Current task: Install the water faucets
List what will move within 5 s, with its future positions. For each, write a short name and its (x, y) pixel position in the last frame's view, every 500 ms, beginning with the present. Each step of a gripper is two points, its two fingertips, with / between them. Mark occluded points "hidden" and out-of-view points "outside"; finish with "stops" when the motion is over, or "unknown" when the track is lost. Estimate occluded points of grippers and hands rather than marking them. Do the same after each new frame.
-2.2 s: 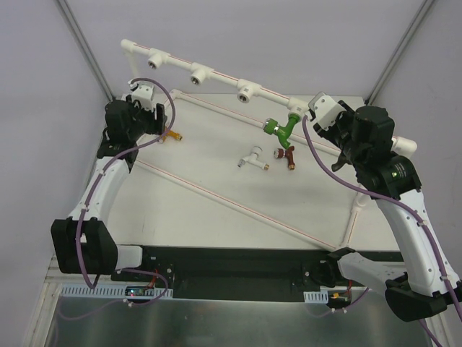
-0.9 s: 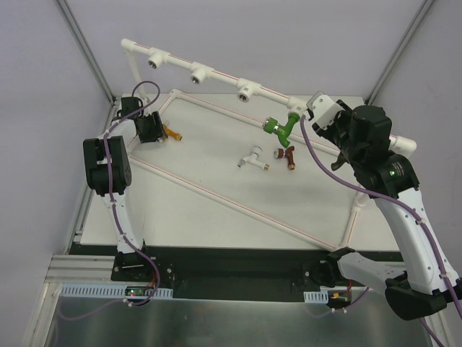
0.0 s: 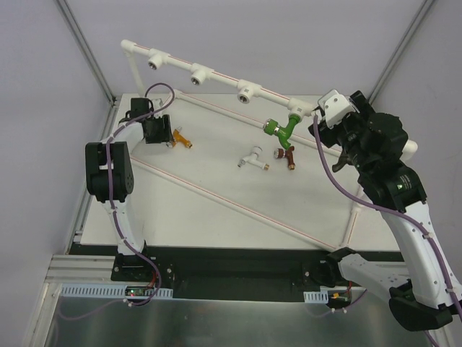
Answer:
orange faucet: (179, 139) (178, 139) (179, 141) (185, 143) (196, 141) (207, 140) (213, 141) (212, 143) (215, 140) (225, 130) (227, 129)
robot's left gripper: (162, 139)/(173, 138) (165, 130)/(176, 134) (173, 139)/(180, 143) (174, 141)/(181, 143) (176, 130)/(183, 130) (194, 137)/(201, 138) (206, 145)/(212, 147) (208, 149)/(215, 151) (195, 141)/(209, 149) (167, 129)/(193, 152) (193, 121)/(211, 151)
robot's right gripper: (324, 118)/(349, 99) (323, 118)/(350, 98) (322, 118)/(350, 98) (313, 120)/(340, 98) (287, 128)/(309, 100) (237, 153)/(245, 119) (221, 158)/(226, 133) (218, 153)/(221, 141) (217, 150)/(219, 142) (234, 134)/(237, 126) (237, 133)/(238, 126)

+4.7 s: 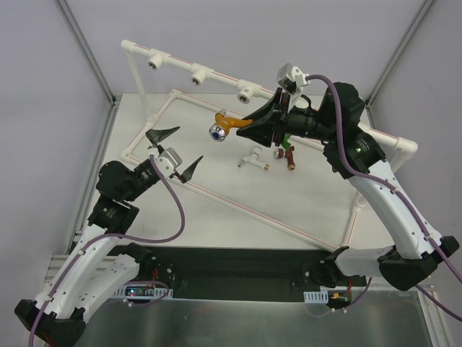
orange faucet: (227, 126) (227, 132) (226, 135) (226, 135) (226, 136) (225, 137) (223, 128) (218, 111) (171, 100) (157, 96) (147, 93)
robot's left gripper: (181, 127)/(203, 154) (202, 116)/(218, 146) (216, 113)/(225, 138) (221, 117)/(226, 136) (224, 124)/(227, 140) (225, 127)/(227, 141) (227, 135)/(227, 141) (218, 114)/(221, 120) (171, 105)/(173, 105) (156, 110)/(157, 108) (151, 100)/(151, 96)
robot's right gripper: (237, 129)/(239, 122) (238, 135)/(239, 129) (237, 137)/(238, 132) (236, 137)/(237, 132) (236, 138)/(236, 133) (236, 138)/(236, 133) (236, 139)/(235, 134) (248, 131)/(251, 116) (295, 108)/(321, 87) (310, 128)/(327, 107) (317, 117)/(320, 113)

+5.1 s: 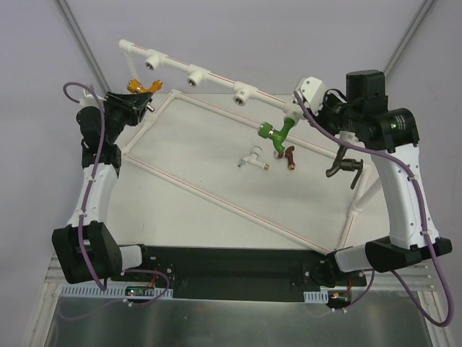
orange faucet: (145, 90) (132, 78) (133, 78) (133, 75) (135, 76) (136, 76) (137, 74) stops
robot's left gripper: (149, 95)/(150, 92) (137, 83)/(136, 80) (137, 84)/(136, 81) (138, 79)/(136, 76) (140, 82)/(139, 78) (142, 81)/(141, 78) (142, 80)/(141, 76) (145, 81)/(144, 78) stops

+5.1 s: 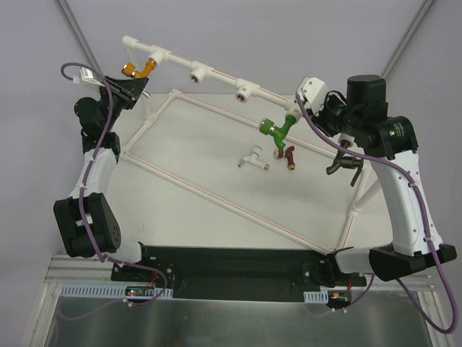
robot's left gripper: (146, 81)/(148, 79) (153, 88)/(155, 86) (149, 86)/(151, 85) (141, 82)/(143, 80) stops

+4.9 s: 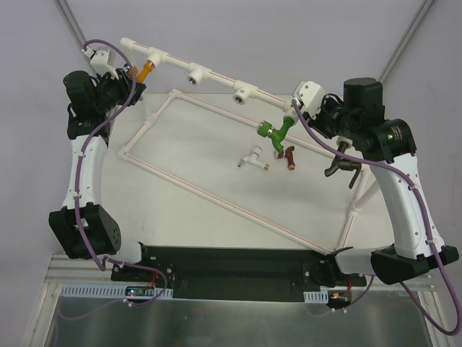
orange faucet: (139, 74) (140, 73) (141, 72) (142, 72) (144, 73) (144, 74) (146, 74) (148, 75) (152, 78) (149, 77) (147, 84)
robot's left gripper: (141, 82)/(145, 82) (141, 80)/(145, 82) (140, 79)/(145, 81) (140, 78)/(144, 81) (139, 76)/(144, 79) (138, 76)/(142, 80) (138, 76)/(142, 80) (139, 76)/(142, 81) (149, 75)/(159, 86) (145, 76)/(153, 82) (141, 87)/(148, 91)

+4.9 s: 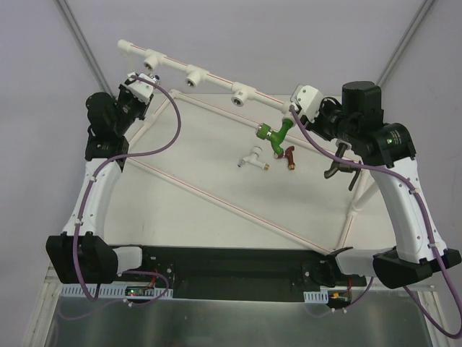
orange faucet: (147, 84) (147, 85) (191, 106) (227, 125) (241, 135) (240, 135) (236, 133) (236, 129) (211, 112) (157, 100) (144, 95)
robot's left gripper: (143, 85)/(149, 89) (146, 89)/(152, 91) (194, 109)/(196, 114) (230, 132)/(230, 138) (244, 142)/(242, 148) (244, 136)/(243, 148) (240, 128)/(242, 150) (244, 133)/(244, 140) (222, 117)/(224, 123) (156, 100)/(160, 98) (150, 96)/(152, 92)
robot's right gripper: (311, 122)/(315, 115) (303, 135)/(316, 113) (294, 148)/(309, 113) (268, 151)/(273, 118) (257, 148)/(257, 129) (254, 145)/(254, 136) (250, 141)/(250, 132) (249, 140)/(249, 132) (258, 139)/(264, 114) (305, 128)/(324, 103) (317, 123)/(321, 115)

